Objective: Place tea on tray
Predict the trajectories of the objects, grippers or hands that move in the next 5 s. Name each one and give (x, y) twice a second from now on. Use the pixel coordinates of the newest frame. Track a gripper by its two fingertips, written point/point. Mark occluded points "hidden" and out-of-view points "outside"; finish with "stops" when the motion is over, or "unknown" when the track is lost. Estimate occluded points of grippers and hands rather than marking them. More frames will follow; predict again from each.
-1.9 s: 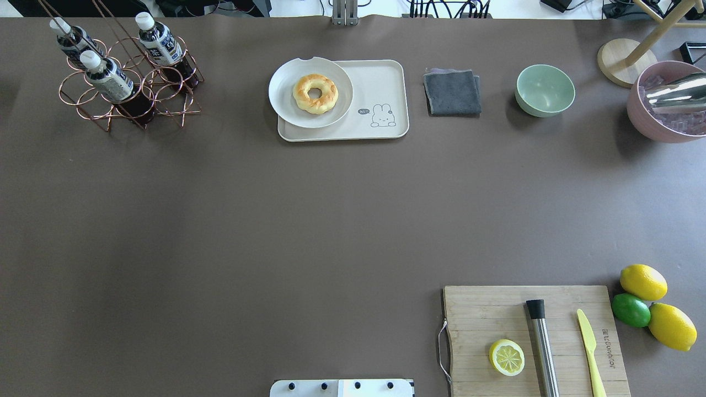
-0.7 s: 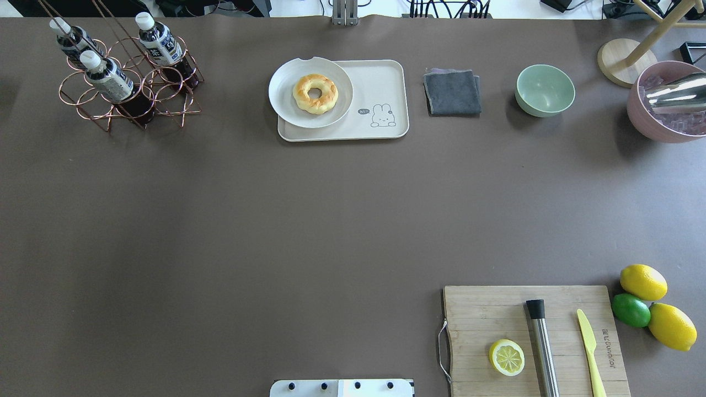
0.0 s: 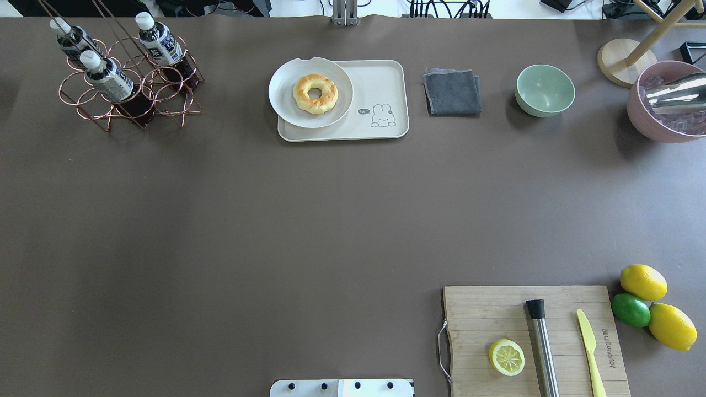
robot's left gripper: outside outside outside outside outside outside outside outside outside (12, 78)/(64, 85) (70, 70)/(116, 75)

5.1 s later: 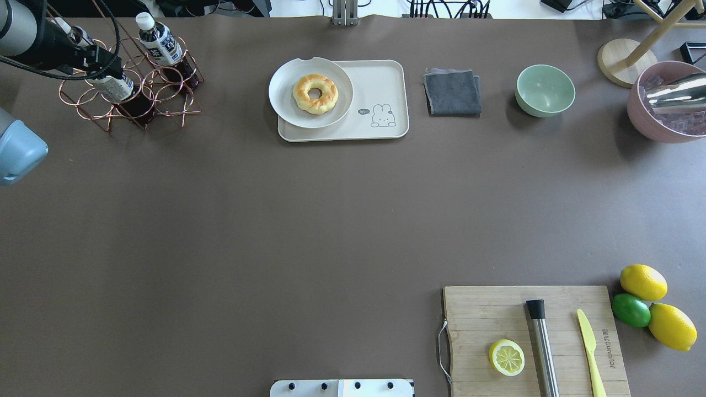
tea bottle with white cap: (119, 89) (119, 89) (119, 89) (119, 89) (119, 89) (119, 89) (118, 88) (111, 80) (91, 58) (76, 48) (135, 86)
robot's left gripper: (72, 69)/(118, 74) (65, 62)/(111, 69) (64, 58)/(107, 65) (67, 56)/(109, 62) (71, 52)/(113, 59) (72, 55)/(110, 61) (85, 60)/(102, 63) (72, 45)/(89, 47) (42, 15)/(62, 18) (21, 1)/(43, 4) (63, 36)/(85, 37)

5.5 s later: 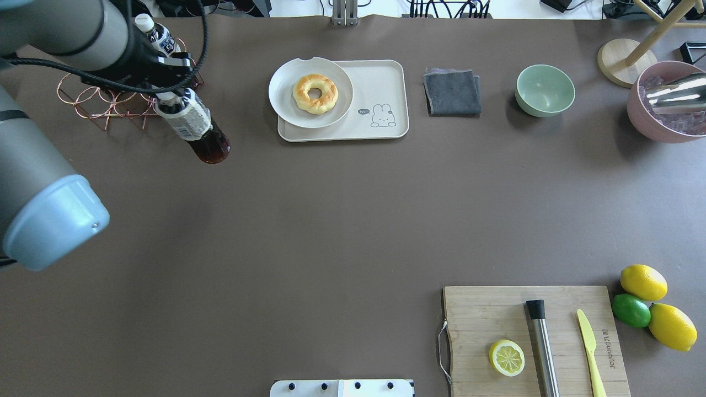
tea bottle with white cap: (193, 124) (257, 151) (320, 178) (337, 189) (342, 194) stops
robot's left gripper: (156, 90)/(178, 89) (258, 127)/(280, 124) (310, 154)/(330, 151) (329, 170)/(348, 167) (330, 176)/(349, 174) (330, 177)/(349, 175) (319, 171)/(362, 168) (279, 115)/(333, 113) (227, 97)/(277, 98) (154, 108)/(204, 107) (5, 83)/(60, 91)

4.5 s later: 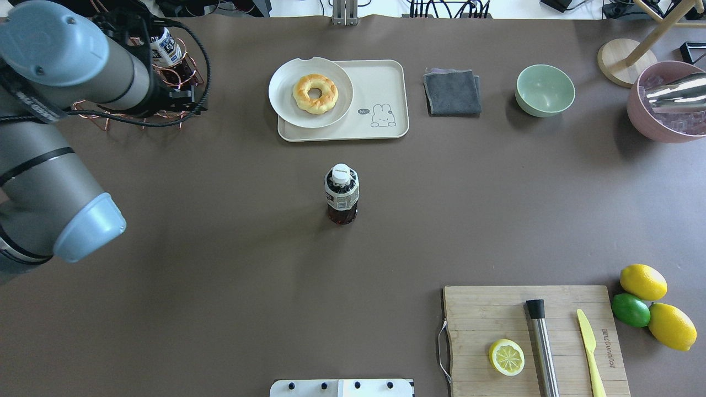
robot's left gripper: (150, 109)/(200, 108) outside/(52, 90) outside outside outside outside outside outside outside stops
robot's right gripper: outside outside outside (646, 84)/(689, 84) (518, 80)/(566, 86) (418, 112)/(472, 116) (357, 152)/(413, 149) (330, 179)/(384, 172) (317, 174)/(368, 167) (319, 177)/(362, 173) (323, 180)/(359, 177)

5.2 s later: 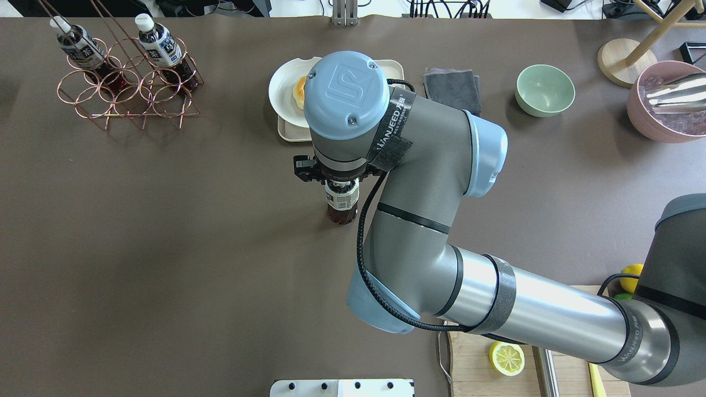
tea bottle with white cap: (342, 195) (342, 195) (340, 180) (344, 153) hidden (384, 57) (385, 61) (387, 65) (388, 70) stops
robot's right gripper: (324, 179)/(358, 176) (326, 179)/(356, 176) (326, 167)/(344, 165) (339, 123)/(358, 123) (369, 56)/(387, 56) (377, 25)/(393, 25) (381, 31)/(397, 31) (381, 37)/(397, 36) (382, 45)/(398, 44) (372, 46)/(408, 45) (366, 35)/(413, 34)

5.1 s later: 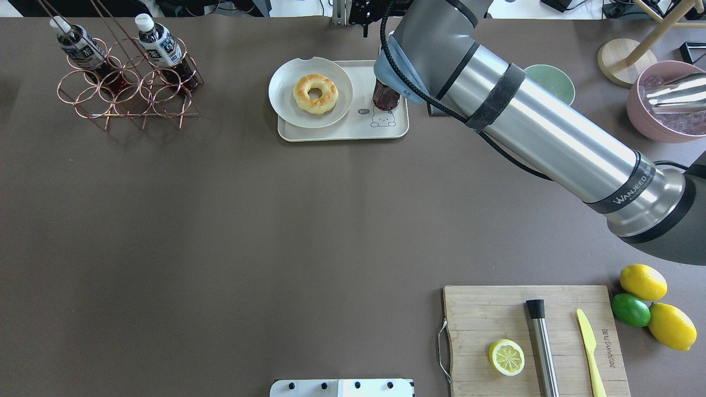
robot's right gripper: (367, 34)/(414, 33) (424, 46)/(481, 38) (580, 94)/(636, 75) outside outside outside outside outside stops

